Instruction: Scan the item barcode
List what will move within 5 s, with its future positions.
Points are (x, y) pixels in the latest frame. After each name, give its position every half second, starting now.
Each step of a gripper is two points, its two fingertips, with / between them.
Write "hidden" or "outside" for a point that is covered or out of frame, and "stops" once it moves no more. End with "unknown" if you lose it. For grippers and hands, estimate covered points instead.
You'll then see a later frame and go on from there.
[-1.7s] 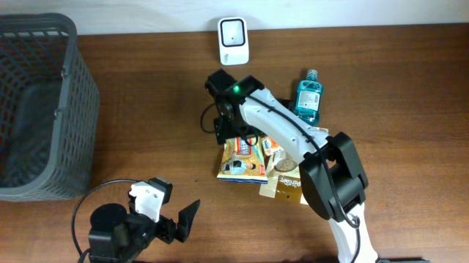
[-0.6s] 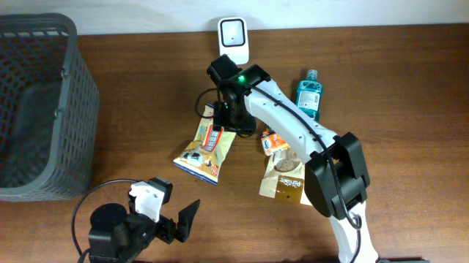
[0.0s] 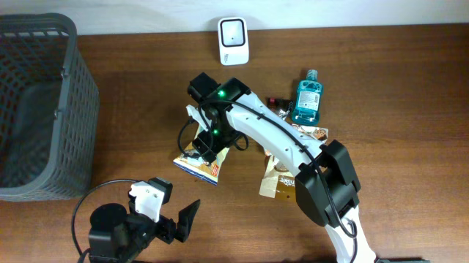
yellow snack bag: (208, 144) (207, 144) (206, 143) (207, 134) (203, 124) (194, 133) (211, 124) (230, 113) (230, 124) (236, 140) (237, 148)
robot's right gripper: (205, 159)/(226, 142) (204, 175)/(222, 156) (199, 177)/(218, 158) (204, 169)/(215, 161) (211, 157)/(211, 157) (204, 121)/(204, 121) (209, 109)/(209, 109) (224, 108)/(224, 108) (227, 108)/(227, 108) (234, 126)/(234, 126) (231, 118)/(231, 118)

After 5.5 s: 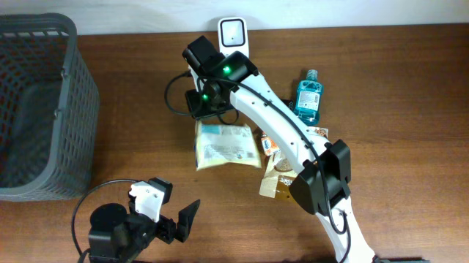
yellow snack bag: (227, 146) (226, 154) (226, 154) (211, 150) stops
robot's left gripper: (164, 186)/(198, 202) (164, 186)/(198, 202) (164, 186)/(197, 202) (164, 186)/(198, 202) (164, 186)/(198, 202) (164, 186)/(198, 202) (182, 172)/(211, 201) (161, 157)/(197, 160) (183, 149)/(183, 149) (188, 147)/(188, 147) (178, 156)/(178, 156)
robot's right gripper: (193, 115)/(202, 113) (229, 114)/(239, 113) (220, 147)/(220, 147) (208, 138)/(208, 138) (223, 124)/(223, 124) (258, 118)/(258, 118) (267, 122)/(288, 120) (258, 113)/(299, 109) (270, 113)/(270, 113) (235, 128)/(235, 128) (231, 141)/(231, 141)

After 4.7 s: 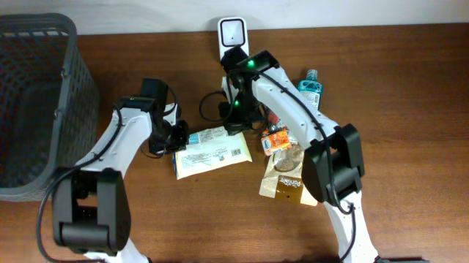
yellow snack bag: (211, 150) (210, 150) (210, 151) (209, 152) (202, 150) (198, 149) (193, 148) (189, 147) stops
robot's left gripper: (184, 149)/(184, 149) (173, 153)/(173, 153) (176, 129)/(176, 129) (193, 164)/(193, 164) (166, 159)/(166, 159) (167, 129)/(167, 129) (178, 138)/(178, 138) (156, 135)/(156, 135) (154, 142)/(154, 142) (152, 146)/(152, 146) (169, 139)/(169, 139)
robot's right gripper: (229, 134)/(229, 134) (233, 145)/(233, 145) (245, 135)/(245, 135) (232, 131)/(232, 131) (244, 135)/(244, 135) (238, 124)/(238, 124) (231, 164)/(231, 164) (263, 140)/(263, 140) (211, 130)/(211, 130) (225, 138)/(225, 138) (231, 119)/(231, 119)

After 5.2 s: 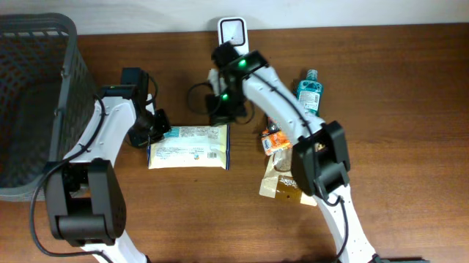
yellow snack bag: (189, 147) (191, 150) (210, 148) (210, 148) (209, 148) (209, 147) (210, 147) (209, 148) (209, 148) (218, 135) (230, 118)
robot's left gripper: (162, 141)/(162, 141) (153, 143)/(153, 143) (174, 146)/(174, 146) (183, 139)/(183, 139) (174, 152)/(174, 152) (154, 135)/(155, 134) (137, 138)/(171, 127) (138, 149)/(172, 138) stops
robot's right gripper: (209, 126)/(209, 126) (202, 146)/(202, 146) (229, 135)/(229, 135) (231, 137)/(231, 137) (233, 151)/(234, 151) (240, 115)/(266, 114) (225, 129)/(252, 123) (223, 136)/(250, 128) (221, 132)/(247, 123) (232, 132)/(238, 130) (256, 115)/(256, 115)

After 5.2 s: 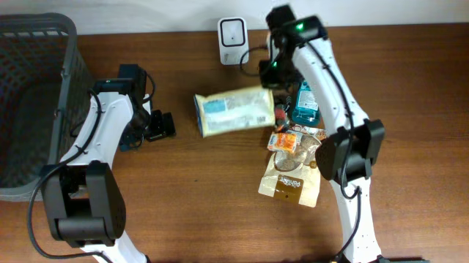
yellow snack bag: (235, 111) (222, 102) (221, 102) (221, 102) (220, 102) (218, 100) (210, 95) (212, 108) (228, 114) (245, 107) (245, 107)
robot's right gripper: (269, 88)/(269, 88) (250, 80)/(251, 80) (220, 91)/(244, 83) (233, 125)/(253, 102) (231, 124)/(248, 103) (234, 114)/(238, 109) (220, 108)/(220, 108) (216, 120)/(216, 120) (235, 127)/(250, 131) (235, 99)/(254, 99) (243, 79)/(278, 77)

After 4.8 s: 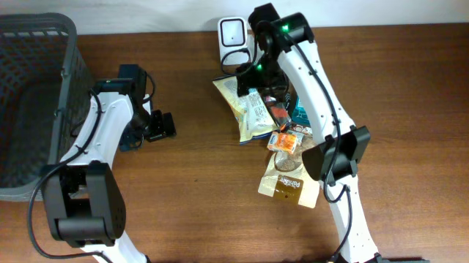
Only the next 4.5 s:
yellow snack bag: (245, 107) (245, 107) (245, 107) (247, 108) (209, 92) (155, 73) (189, 107) (198, 142) stops
robot's left gripper: (138, 149)/(172, 138) (166, 137)/(194, 123) (217, 93)/(244, 87) (221, 98)/(241, 87) (210, 81)/(210, 81) (141, 59)/(141, 59) (179, 104)/(180, 104) (231, 131)/(244, 135) (195, 115)/(195, 115) (211, 150)/(211, 150)
robot's right gripper: (239, 95)/(262, 94) (310, 39)/(354, 42) (359, 35)/(404, 45) stops

